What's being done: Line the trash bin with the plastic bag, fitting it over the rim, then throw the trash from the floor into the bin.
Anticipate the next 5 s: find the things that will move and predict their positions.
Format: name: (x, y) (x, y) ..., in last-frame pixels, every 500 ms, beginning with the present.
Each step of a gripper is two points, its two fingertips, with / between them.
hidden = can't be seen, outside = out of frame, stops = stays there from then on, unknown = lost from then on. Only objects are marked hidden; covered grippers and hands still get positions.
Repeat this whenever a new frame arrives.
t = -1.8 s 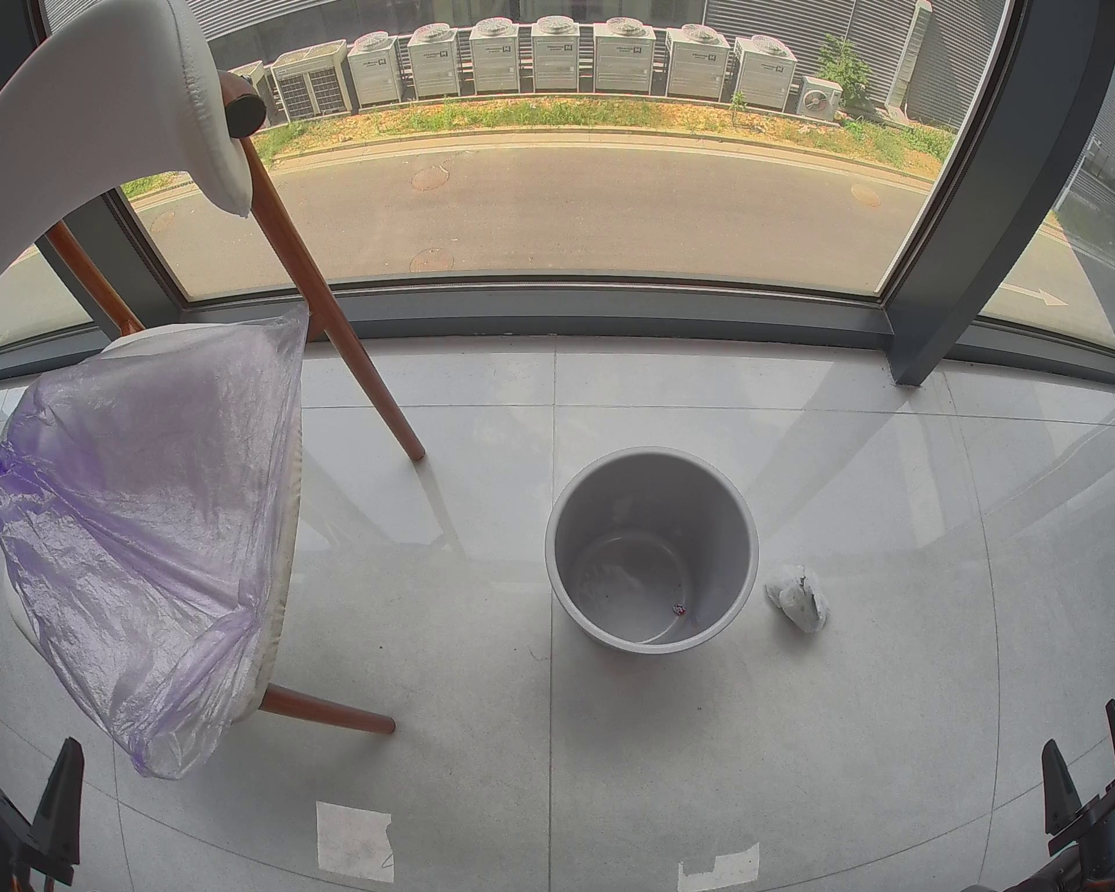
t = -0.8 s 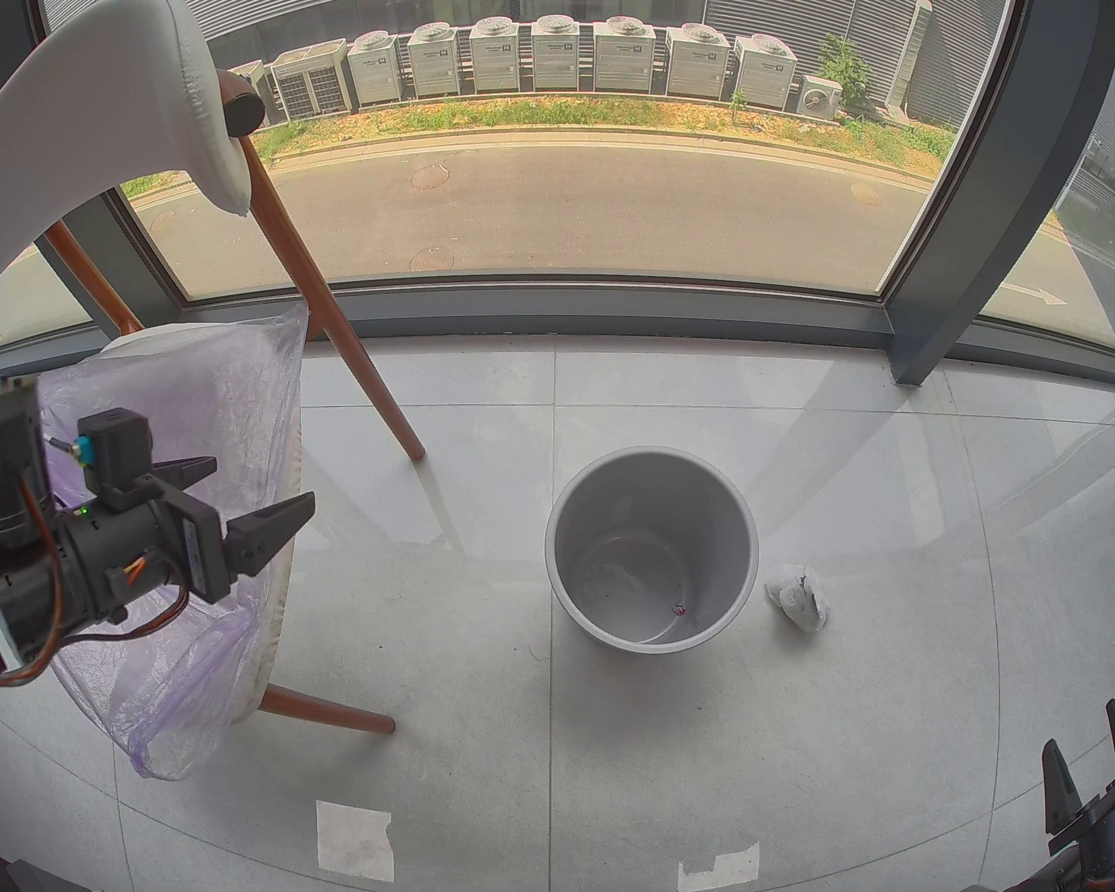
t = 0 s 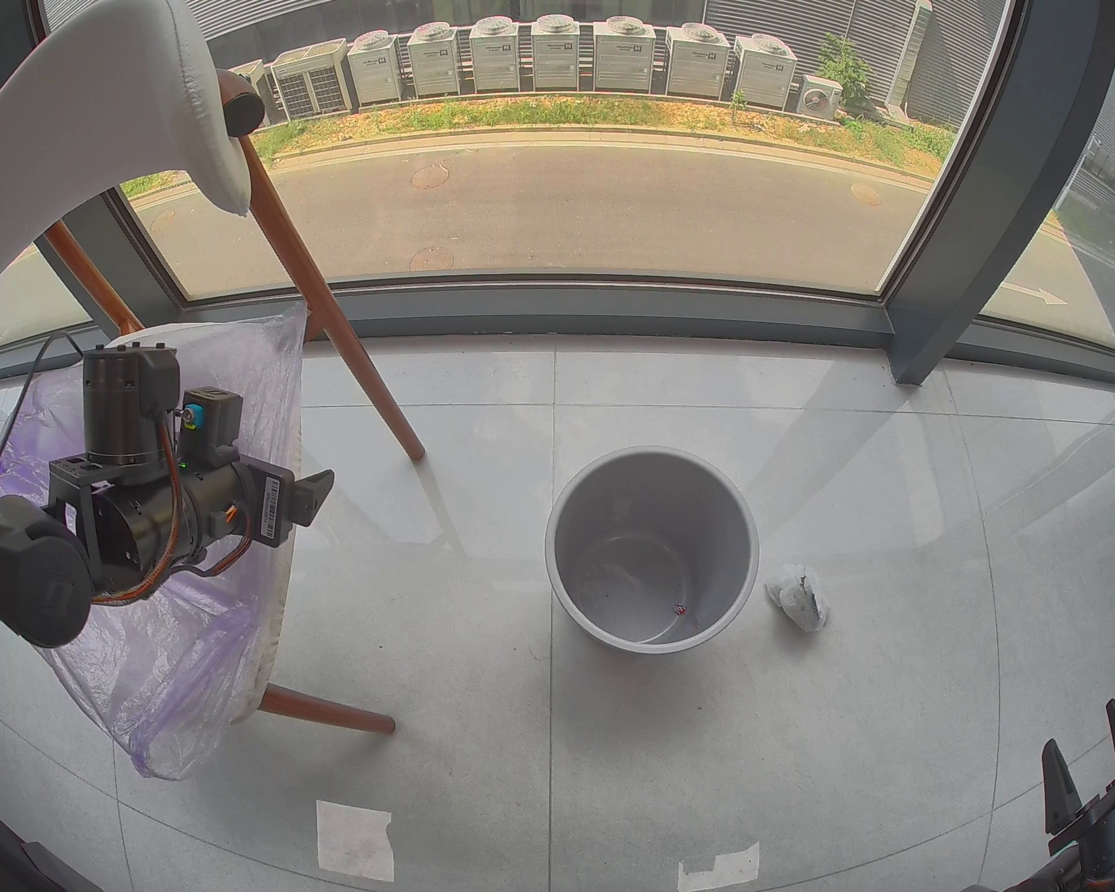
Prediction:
purple plastic bag: (153, 523) (152, 523) (164, 537) (259, 532) (410, 524) (546, 551) (636, 550) (686, 534) (709, 570) (714, 621) (694, 602)
robot's left gripper: (233, 450)/(327, 480) (259, 471)/(265, 473) (245, 468)/(250, 470) (349, 386)/(355, 387) (576, 376)/(584, 377) (749, 432)/(759, 435) (777, 419)/(786, 421) (753, 420)/(761, 421) (844, 512)/(853, 513) (838, 503)/(847, 504) (679, 450)/(686, 451)

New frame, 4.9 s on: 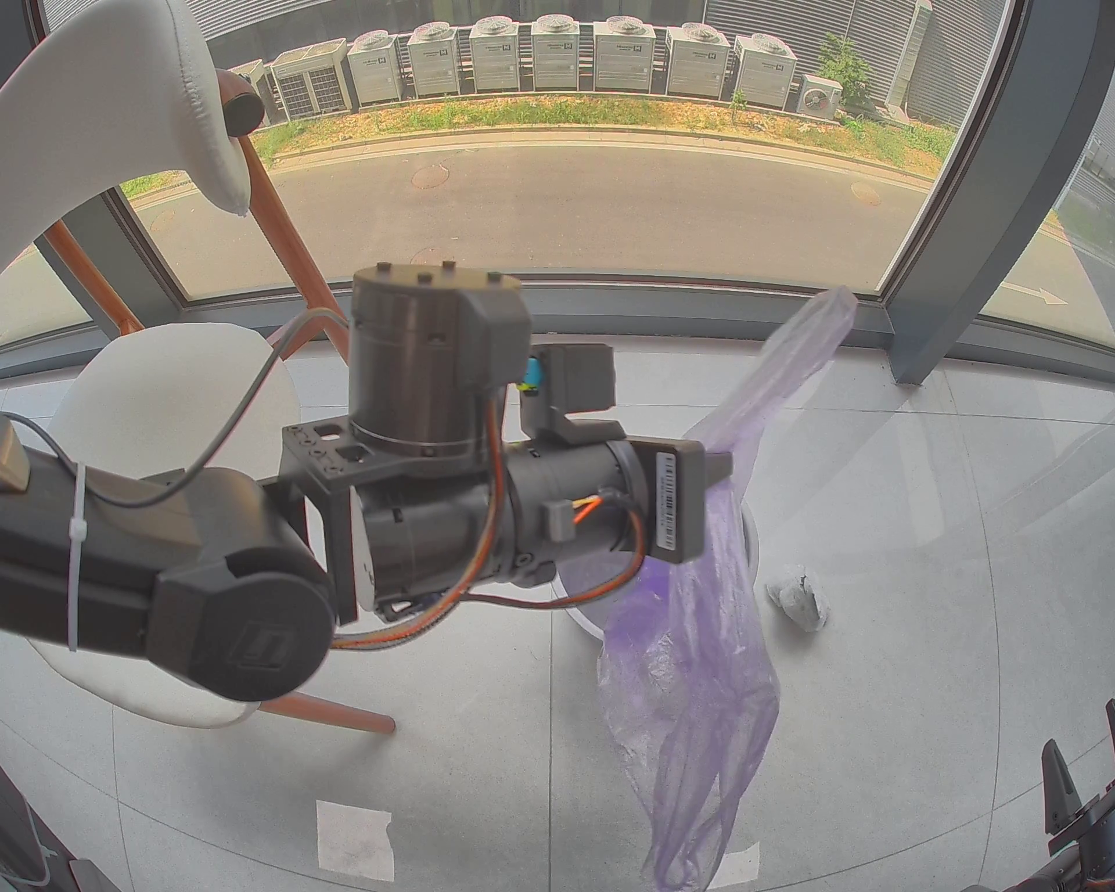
purple plastic bag: (697, 610) (681, 572) (679, 571) (673, 587) (669, 607) (672, 625) (661, 617) (640, 587) (657, 554) (683, 521) (679, 519)
robot's left gripper: (716, 464)/(724, 465) (630, 393)/(637, 395) (615, 416)/(622, 418) (589, 464)/(595, 469) (594, 512)/(597, 519) (593, 551)/(595, 559) (581, 535)/(582, 543) (559, 471)/(562, 477) (576, 430)/(580, 435) (569, 422)/(574, 426) (564, 420)/(569, 423)
robot's right gripper: (1051, 745)/(1109, 708) (1052, 744)/(1112, 703) (1087, 610)/outside (930, 471)/(975, 497) (768, 429)/(819, 457) (740, 422)/(758, 432) (674, 472)/(677, 473) (673, 548)/(676, 549) (750, 451)/(752, 452) (783, 574)/(786, 575) (693, 673)/(696, 672)

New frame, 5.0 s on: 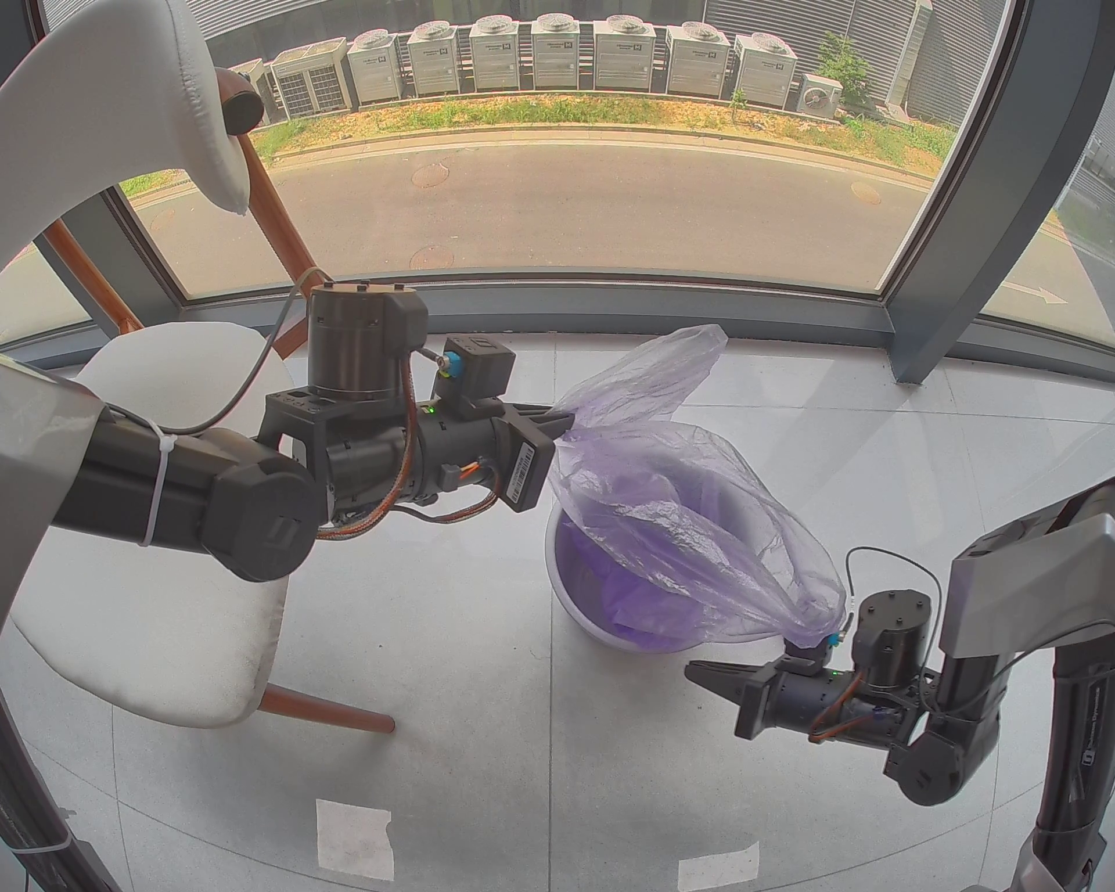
purple plastic bag: (679, 519) (670, 494) (658, 482) (646, 520) (631, 557) (638, 565) (645, 572) (656, 567) (668, 559) (670, 562) (670, 549)
robot's left gripper: (564, 420)/(569, 423) (565, 433)/(570, 436) (562, 443)/(567, 447) (548, 445)/(553, 449) (544, 470)/(549, 473) (569, 482)/(575, 485) (589, 481)/(595, 484) (589, 479)/(594, 483) (580, 443)/(640, 468) (530, 487)/(624, 530) (521, 513)/(609, 554)
robot's right gripper: (693, 673)/(696, 672) (639, 550)/(643, 549) (639, 539)/(643, 539) (669, 669)/(673, 667) (728, 764)/(731, 759) (762, 563)/(777, 557) (673, 614)/(751, 564) (663, 540)/(697, 526) (706, 516)/(711, 515) (721, 496)/(725, 496) (720, 481)/(724, 480)

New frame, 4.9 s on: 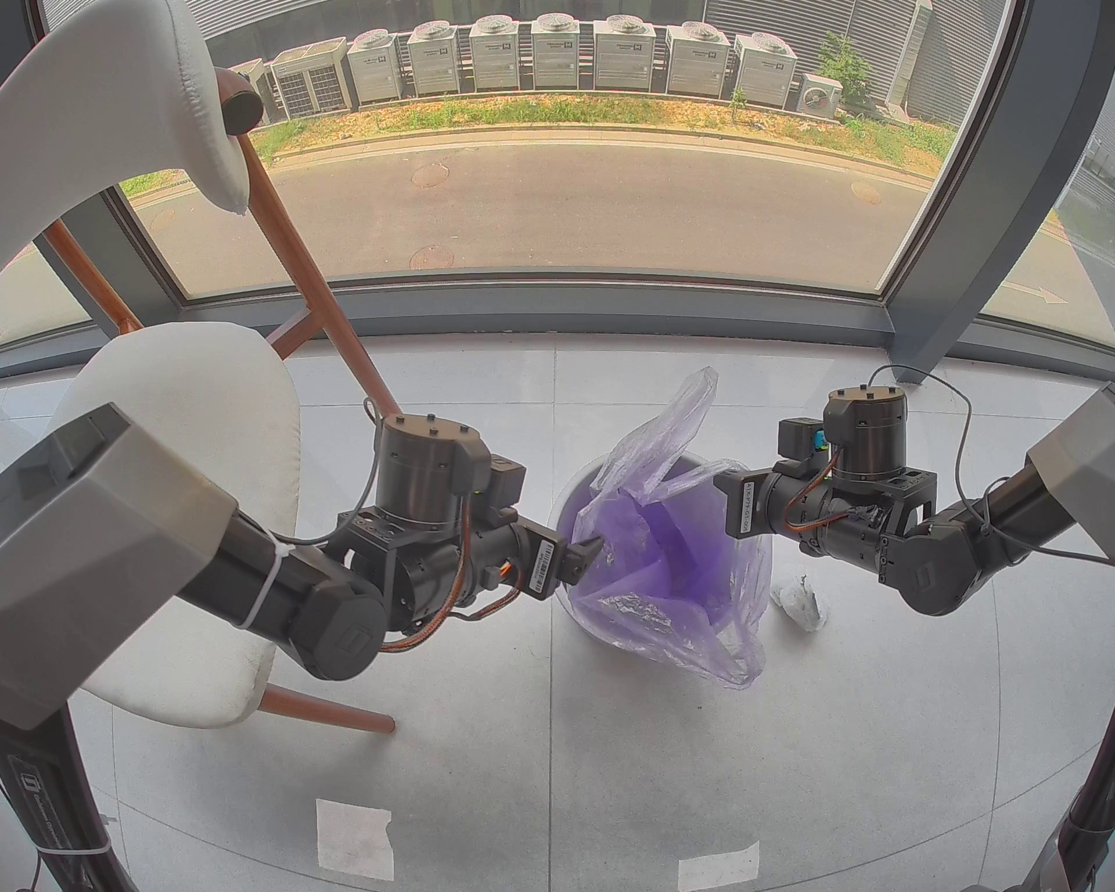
purple plastic bag: (669, 552) (672, 538) (674, 523) (681, 512) (686, 499) (677, 502) (671, 508) (665, 517) (663, 545) (660, 574) (665, 576)
robot's left gripper: (507, 503)/(597, 543) (552, 520)/(557, 521) (543, 465)/(548, 466) (554, 454)/(559, 453) (574, 420)/(579, 419) (546, 435)/(551, 434) (525, 451)/(530, 450) (517, 492)/(522, 491) (515, 524)/(519, 524) (491, 574)/(495, 574) (506, 582)/(511, 581)
robot's right gripper: (720, 481)/(724, 481) (748, 453)/(753, 453) (755, 454)/(759, 455) (763, 469)/(767, 470) (791, 452)/(795, 453) (791, 461)/(795, 462) (799, 466)/(803, 467) (786, 501)/(789, 502) (786, 542)/(790, 543) (791, 581)/(795, 582) (793, 585)/(806, 586)

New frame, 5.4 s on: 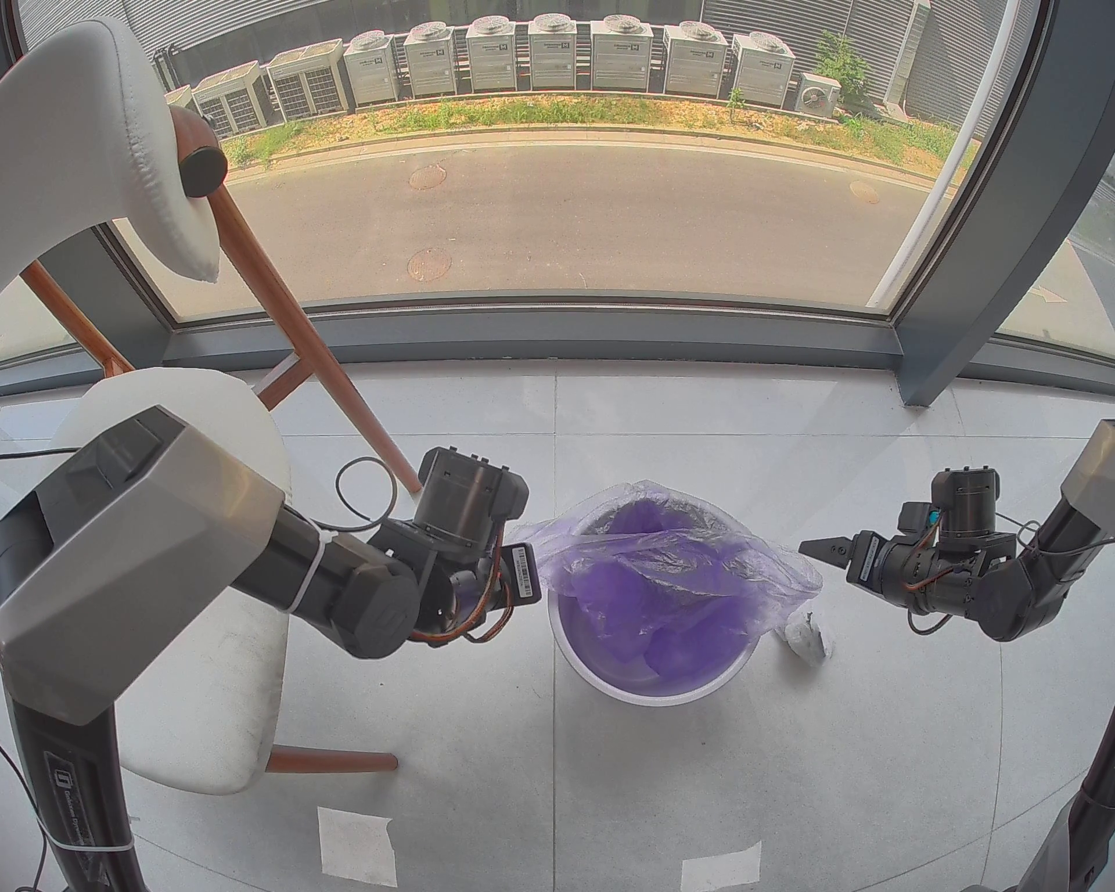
robot's left gripper: (496, 577)/(501, 576) (447, 590)/(538, 574) (426, 526)/(522, 509) (404, 413)/(488, 355) (467, 392)/(554, 373) (543, 516)/(622, 560) (582, 503)/(645, 570) (601, 497)/(655, 571) (637, 539)/(639, 543) (649, 558)/(652, 562) (642, 603)/(645, 607)
robot's right gripper: (803, 552)/(853, 576) (778, 516)/(830, 523) (742, 546)/(788, 507) (725, 564)/(760, 524) (751, 523)/(753, 520) (757, 555)/(760, 551) (756, 556)/(759, 553) (753, 551)/(756, 548) (754, 549)/(757, 546) (735, 578)/(782, 519) (754, 577)/(758, 571)

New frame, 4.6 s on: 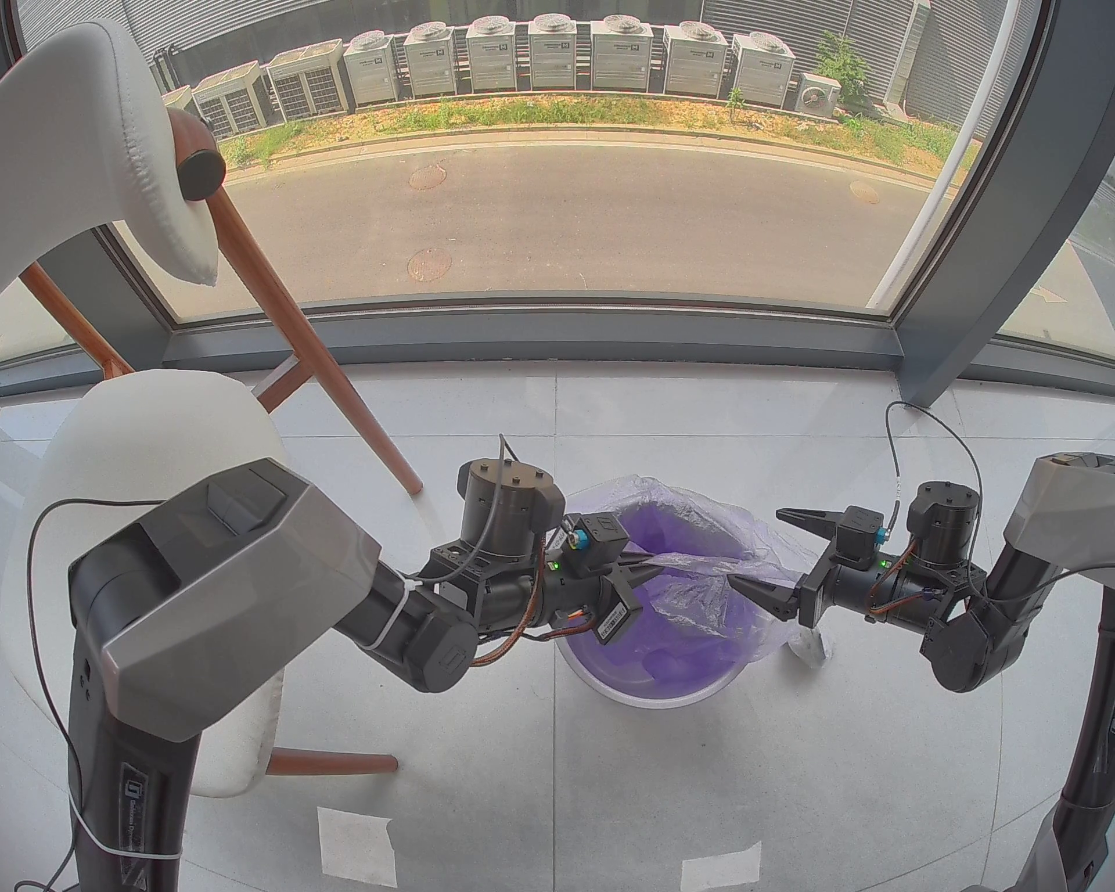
purple plastic bag: (667, 578) (662, 584) (650, 610) (660, 627) stops
robot's left gripper: (655, 563)/(657, 567) (630, 618)/(633, 622) (581, 720)/(584, 724) (571, 760)/(573, 764) (561, 754)/(563, 757) (565, 745)/(567, 748) (549, 739)/(552, 743) (523, 727)/(580, 788) (488, 749)/(552, 805) (482, 741)/(559, 731) (504, 728)/(576, 716)
robot's right gripper: (734, 579)/(781, 520) (754, 599)/(757, 595) (752, 709)/(755, 705) (748, 743)/(751, 739) (747, 729)/(750, 726) (728, 717)/(731, 714) (697, 736)/(755, 696) (701, 741)/(759, 699) (744, 706)/(801, 673) (780, 670)/(835, 656) (812, 655)/(868, 650)

